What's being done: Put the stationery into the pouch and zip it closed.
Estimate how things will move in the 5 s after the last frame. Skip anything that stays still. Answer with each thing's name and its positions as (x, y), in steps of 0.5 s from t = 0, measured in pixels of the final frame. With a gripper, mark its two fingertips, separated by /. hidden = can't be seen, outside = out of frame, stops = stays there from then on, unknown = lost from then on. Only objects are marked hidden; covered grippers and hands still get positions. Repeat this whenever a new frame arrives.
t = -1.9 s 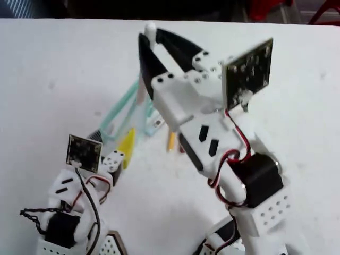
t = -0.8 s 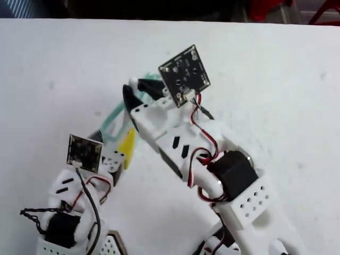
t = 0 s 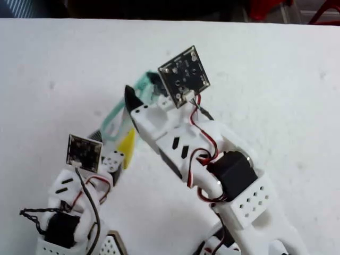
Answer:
mesh pouch with mint trim: (130, 116) (130, 116) (125, 118) (117, 116) stops
left gripper: (111, 122)/(133, 127) (111, 122)/(133, 127) (101, 122)/(126, 126) (95, 120)/(117, 123) (95, 120)/(117, 123) (95, 120)/(117, 123) (95, 120)/(117, 123) (95, 120)/(117, 123) (96, 120)/(119, 123) stops
right gripper: (127, 86)/(148, 73) (142, 76)/(178, 65) (207, 72)/(229, 74) (198, 89)/(214, 89) (188, 97)/(203, 96) (181, 103)/(194, 102) (184, 101)/(195, 100) (185, 101)/(194, 100) (186, 102)/(194, 101) (189, 100)/(197, 100) (188, 99)/(196, 98)

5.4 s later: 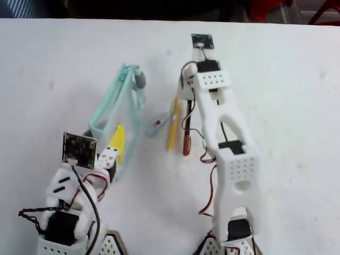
mesh pouch with mint trim: (118, 116) (119, 116) (121, 117) (131, 118) (138, 119) (136, 119) (134, 118) (133, 118) (132, 118) (130, 117) (129, 117)
red and black pen: (188, 124) (191, 111) (195, 99) (175, 89) (141, 89) (126, 101) (134, 112) (135, 112) (130, 115) hidden hidden
left gripper: (96, 120)/(122, 123) (97, 120)/(124, 124) (99, 121)/(126, 126) (112, 125)/(136, 132) (120, 127)/(141, 135) (118, 126)/(140, 135) (116, 125)/(138, 133) (116, 125)/(138, 133) (115, 125)/(137, 134) (114, 125)/(134, 133) (113, 125)/(130, 131)
right gripper: (186, 98)/(194, 97) (188, 80)/(196, 79) (188, 63)/(198, 61) (169, 57)/(183, 51) (134, 58)/(146, 52) (117, 70)/(128, 66) (132, 87)/(142, 84) (135, 88)/(145, 84) (128, 93)/(139, 90) (136, 91)/(148, 89) (154, 85)/(169, 83)

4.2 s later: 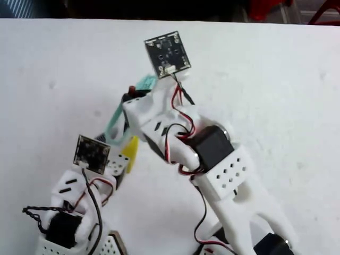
mesh pouch with mint trim: (131, 118) (130, 117) (128, 116) (127, 115) (124, 115) (121, 114) (118, 114) (123, 114) stops
yellow pen: hidden hidden hidden (174, 121) (175, 121) (175, 121) (176, 121) (177, 121) (179, 124) (181, 121) (185, 106)
left gripper: (115, 125)/(137, 134) (114, 125)/(133, 132) (112, 125)/(129, 131) (111, 125)/(125, 129) (107, 124)/(122, 128) (103, 123)/(118, 127) (99, 122)/(115, 125) (102, 121)/(125, 127) stops
right gripper: (125, 95)/(136, 92) (143, 89)/(157, 87) (161, 83)/(177, 81) (180, 77)/(198, 76) (177, 86)/(193, 85) (175, 95)/(189, 94) (173, 104)/(185, 103) (175, 104)/(184, 103) (176, 107)/(184, 106) (178, 103)/(186, 101) (182, 86)/(191, 84)

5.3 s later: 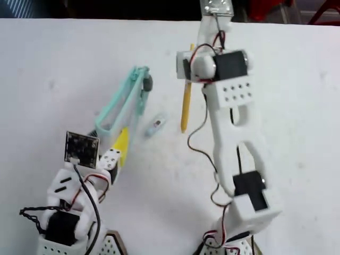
mesh pouch with mint trim: (123, 114) (123, 114) (123, 114) (125, 114) (130, 115) (130, 115) (128, 114) (127, 114) (127, 114) (125, 114) (116, 114)
yellow pen: (188, 88) (181, 90) (175, 92) (139, 83) (110, 75) (115, 93) (133, 100) (130, 102) (127, 110) (129, 118) hidden
left gripper: (103, 121)/(127, 127) (103, 121)/(127, 127) (103, 121)/(127, 127) (105, 122)/(128, 128) (113, 124)/(133, 131) (113, 124)/(132, 130) (113, 124)/(132, 130) (112, 124)/(132, 130) (112, 124)/(131, 130) (107, 123)/(128, 128) (96, 121)/(120, 125)
right gripper: (185, 66)/(195, 65) (175, 76)/(187, 72) (165, 85)/(179, 78) (126, 77)/(142, 68) (96, 67)/(111, 56) (105, 85)/(117, 76) (128, 84)/(141, 79) (125, 88)/(137, 83) (120, 94)/(138, 85) (137, 81)/(166, 68) (160, 70)/(189, 64)

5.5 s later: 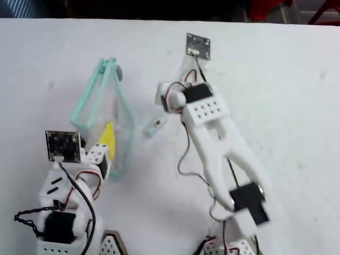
mesh pouch with mint trim: (105, 115) (105, 115) (108, 115) (109, 115) (109, 115) (109, 115) (110, 115) (110, 115) (132, 110) (138, 112) (140, 116)
light blue eraser: (157, 124) (157, 124) (157, 125) (158, 126) (152, 129) (146, 130) (152, 131) (183, 120) (191, 122) (192, 123) (203, 83)
left gripper: (86, 120)/(110, 121) (86, 120)/(110, 121) (89, 120)/(113, 122) (91, 120)/(113, 122) (90, 120)/(113, 122) (90, 120)/(113, 122) (91, 120)/(113, 122) (91, 121)/(113, 122) (110, 118)/(133, 120) (117, 119)/(139, 122) (120, 121)/(142, 126)
right gripper: (161, 96)/(179, 99) (154, 106)/(170, 112) (158, 113)/(172, 118) (168, 116)/(179, 120) (154, 121)/(168, 125) (144, 125)/(158, 129) (151, 125)/(163, 130) (181, 114)/(192, 119) (188, 115)/(199, 120) (188, 116)/(199, 121) (198, 76)/(212, 81)

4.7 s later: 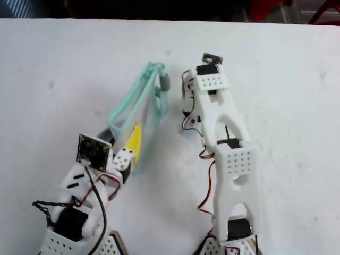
mesh pouch with mint trim: (139, 114) (140, 117) (142, 119) (142, 119) (142, 119) (143, 120) (144, 121) (144, 120) (142, 119) stops
light blue eraser: (192, 123) (210, 57) (135, 62) (141, 68) (148, 74) (140, 89) (134, 106) (135, 115) hidden hidden hidden
left gripper: (118, 120)/(140, 123) (121, 122)/(142, 129) (122, 124)/(144, 131) (122, 124)/(144, 131) (122, 124)/(144, 131) (124, 125)/(145, 132) (126, 125)/(146, 132) (125, 125)/(146, 132) (124, 125)/(145, 132) stops
right gripper: (188, 116)/(199, 121) (206, 50)/(220, 54) (122, 63)/(143, 54) (129, 68)/(149, 59) (136, 72)/(155, 64) (129, 88)/(146, 79) (122, 105)/(137, 95) (123, 110)/(141, 98) (126, 99)/(152, 84) (127, 91)/(159, 74) (127, 94)/(154, 83)

